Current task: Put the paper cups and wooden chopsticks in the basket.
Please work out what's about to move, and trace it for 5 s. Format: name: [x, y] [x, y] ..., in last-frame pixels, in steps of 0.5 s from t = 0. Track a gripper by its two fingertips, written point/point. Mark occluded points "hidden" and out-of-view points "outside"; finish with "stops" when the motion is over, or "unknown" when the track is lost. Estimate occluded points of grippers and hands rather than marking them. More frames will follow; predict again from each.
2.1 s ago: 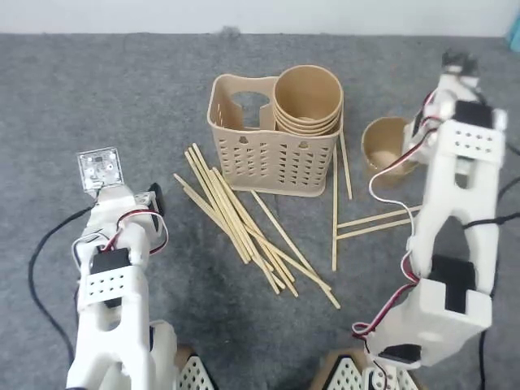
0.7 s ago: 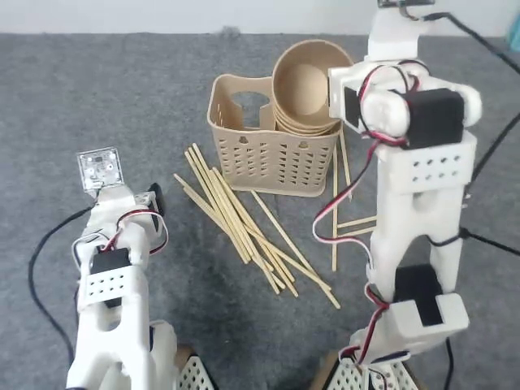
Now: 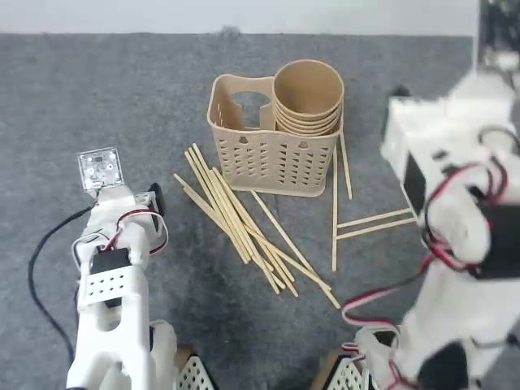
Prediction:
wooden chopstick: [343, 146] [343, 146] [343, 146] [343, 146] [343, 146] [343, 146] [343, 146] [343, 146] [344, 147] [364, 163] [394, 197]
right gripper: [398, 88]/[435, 91] [392, 175]/[422, 178] [353, 207]/[378, 209] [348, 197]/[370, 199] [344, 190]/[366, 191] [341, 187]/[360, 187] [341, 185]/[359, 185] [342, 184]/[358, 184] [344, 185]/[355, 185] [361, 197]/[367, 197] [389, 229]/[396, 230]

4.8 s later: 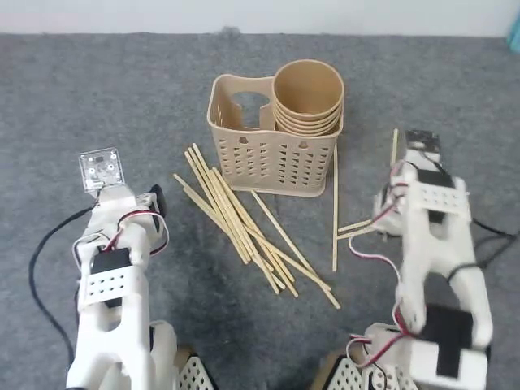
wooden chopstick: [391, 185] [400, 216] [402, 224] [402, 224] [403, 224] [402, 208] [383, 129] [340, 48] [286, 45] [275, 66] [273, 82]
right gripper: [384, 213]/[391, 214] [396, 253]/[404, 255] [399, 218]/[419, 221] [401, 205]/[418, 207] [402, 201]/[413, 203] [401, 177]/[410, 178] [382, 83]/[394, 83] [343, 2]/[357, 2] [300, 0]/[311, 0] [304, 33]/[316, 34] [338, 117]/[355, 119]

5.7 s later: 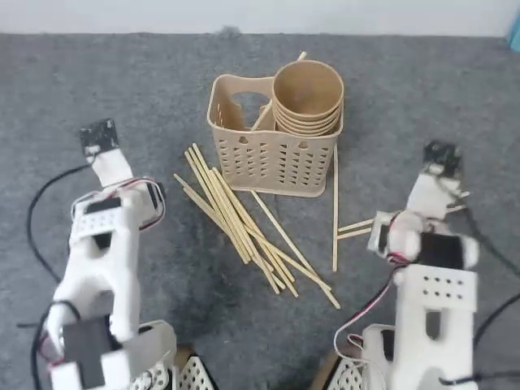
wooden chopstick: [223, 222] [215, 229] [208, 235] [201, 242] [172, 182] [145, 97] [164, 15] [216, 67] [241, 108] [265, 132] [265, 132]
wooden chopstick: [234, 237] [213, 254] [191, 270] [170, 287] stops
left gripper: [140, 203]/[159, 195] [149, 200]/[165, 193] [159, 197]/[171, 191] [168, 193]/[176, 188] [132, 117]/[139, 114] [99, 33]/[106, 32] [125, 0]/[133, 0] [187, 0]/[207, 0] [155, 79]/[191, 76] [129, 202]/[155, 195] [138, 255]/[162, 247]
right gripper: [385, 233]/[409, 239] [382, 239]/[405, 244] [379, 246]/[402, 250] [375, 252]/[398, 255] stops

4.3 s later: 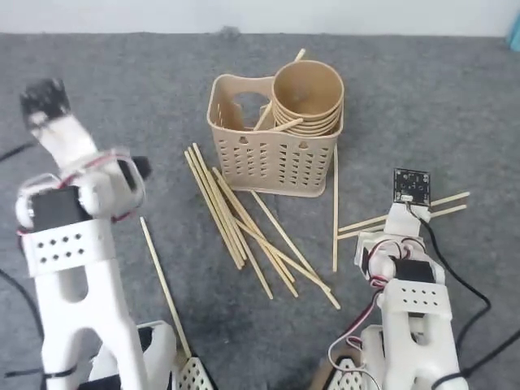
wooden chopstick: [166, 287] [166, 287] [166, 287] [154, 283] [125, 203] [120, 78] [164, 72] [214, 84] [262, 96] stops
left gripper: [122, 166]/[149, 160] [138, 250]/[162, 242] [137, 266]/[162, 258] [140, 264]/[150, 261] [112, 186]/[120, 183] [100, 53]/[108, 49] [111, 45]/[126, 39] [125, 57]/[148, 50] [140, 74]/[170, 64] [159, 151]/[183, 141] [168, 177]/[189, 167]

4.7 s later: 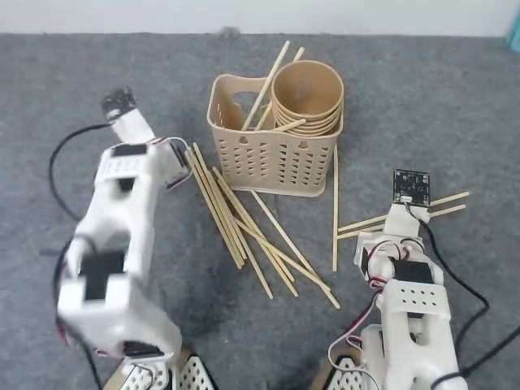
left gripper: [165, 177]/[187, 167] [170, 177]/[190, 167] [175, 177]/[193, 168] [179, 177]/[197, 168] [183, 174]/[201, 165] [189, 175]/[206, 166] [196, 179]/[211, 170] [196, 178]/[212, 169] [196, 174]/[215, 165] [195, 169]/[219, 159] [203, 179]/[217, 173]

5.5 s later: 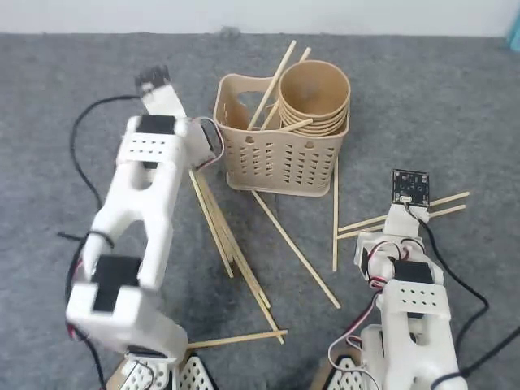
wooden chopstick: [210, 202] [172, 130] [158, 78] [182, 47] [220, 58] [229, 85] [227, 94] stops
wooden chopstick: [212, 199] [174, 128] [161, 77] [186, 47] [241, 65] [266, 93] [266, 97] stops
wooden chopstick: [224, 224] [212, 178] [204, 182] [201, 188] stops
left gripper: [195, 167]/[204, 163] [161, 107]/[170, 104] [146, 57]/[157, 51] [165, 19]/[178, 15] [186, 8]/[218, 7] [151, 80]/[192, 73] [109, 174]/[139, 158] [117, 189]/[146, 173] stops
right gripper: [374, 255]/[396, 258] [374, 255]/[396, 258] [374, 255]/[396, 258] [374, 255]/[396, 258] [374, 255]/[396, 258] [375, 254]/[398, 258] [382, 249]/[403, 256] [403, 226]/[421, 241] [406, 207]/[423, 224] [401, 206]/[418, 224] [407, 207]/[420, 222]

